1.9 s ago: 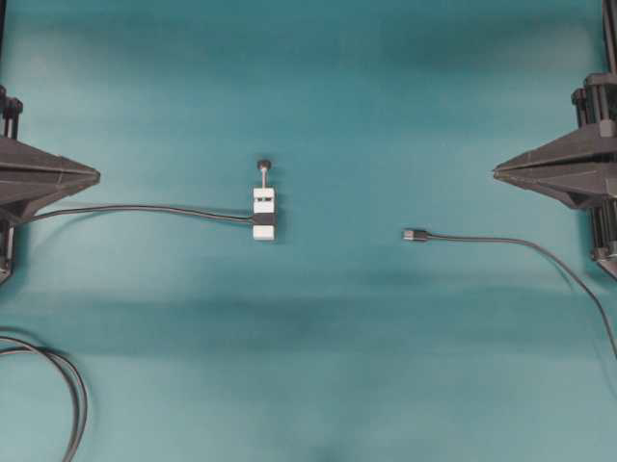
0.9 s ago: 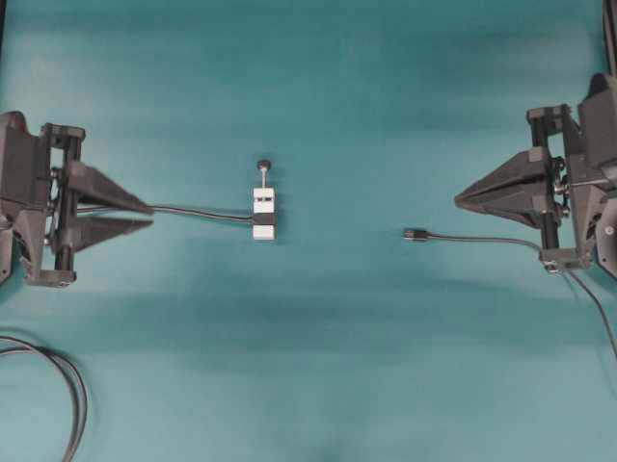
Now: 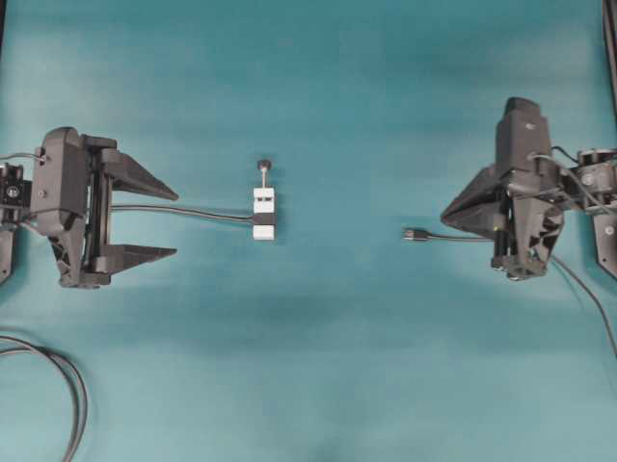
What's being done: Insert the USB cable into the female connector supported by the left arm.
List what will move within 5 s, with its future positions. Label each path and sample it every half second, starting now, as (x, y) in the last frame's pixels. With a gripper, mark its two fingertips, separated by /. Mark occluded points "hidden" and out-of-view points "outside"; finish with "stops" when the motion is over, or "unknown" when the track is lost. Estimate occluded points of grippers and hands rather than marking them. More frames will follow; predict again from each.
robot's left gripper: (185, 186)/(179, 258) (194, 182)/(191, 251) (200, 179)/(197, 246) (207, 162)/(208, 230) (211, 168)/(211, 233) (217, 168)/(217, 233) (225, 168)/(225, 233) (247, 169)/(248, 232) (256, 170)/(258, 232) (258, 177)/(259, 240) (266, 180)/(268, 242)
robot's right gripper: (439, 222)/(441, 201) (431, 243)/(435, 201) (423, 245)/(428, 205) (418, 246)/(423, 208) (417, 240)/(420, 218) (415, 239)/(416, 222) (408, 227)/(406, 209) (396, 216)/(395, 199) (379, 214)/(378, 196) (344, 218)/(342, 201) (336, 225)/(333, 208)

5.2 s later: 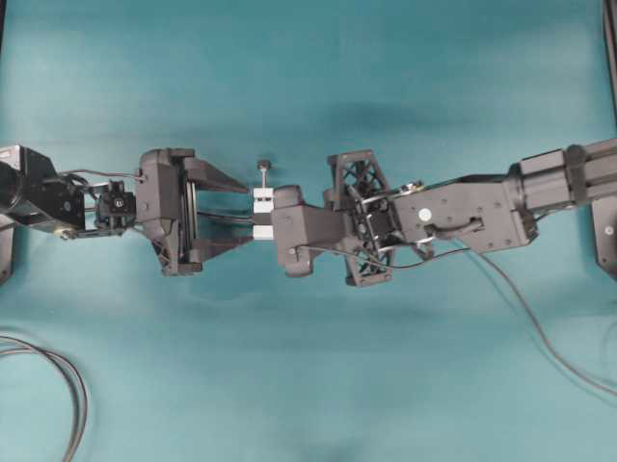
robot's left gripper: (269, 181)/(271, 243) (270, 182)/(272, 243) (274, 182)/(276, 243) (272, 183)/(274, 243) (272, 183)/(274, 243) (272, 183)/(274, 243) (272, 182)/(274, 243) (272, 183)/(274, 243) (272, 183)/(274, 243) (273, 185)/(275, 246) (274, 193)/(274, 254)
robot's right gripper: (326, 228)/(323, 211) (305, 227)/(302, 210) (304, 226)/(302, 209) (297, 224)/(294, 207) (295, 221)/(292, 204) (295, 224)/(293, 207) (297, 229)/(295, 212) (290, 227)/(288, 210) (285, 224)/(284, 208) (280, 231)/(279, 214) (272, 232)/(270, 216)

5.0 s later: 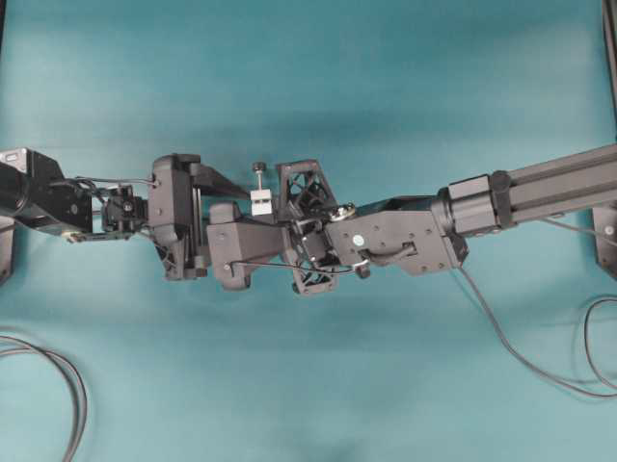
robot's left gripper: (274, 193)/(274, 254) (275, 194)/(275, 254) (276, 195)/(276, 256) (276, 195)/(276, 256) (275, 208)/(272, 270) (236, 198)/(233, 264) (198, 183)/(195, 252) (120, 162)/(116, 237) (87, 158)/(81, 236) (89, 166)/(84, 239) (86, 167)/(82, 239)
robot's right gripper: (272, 232)/(270, 216) (259, 232)/(255, 215) (259, 232)/(255, 216) (267, 234)/(264, 217) (289, 249)/(285, 204) (306, 247)/(306, 199) (383, 228)/(390, 178) (458, 221)/(456, 172) (473, 214)/(473, 165) (505, 222)/(503, 173) (514, 223)/(512, 174)

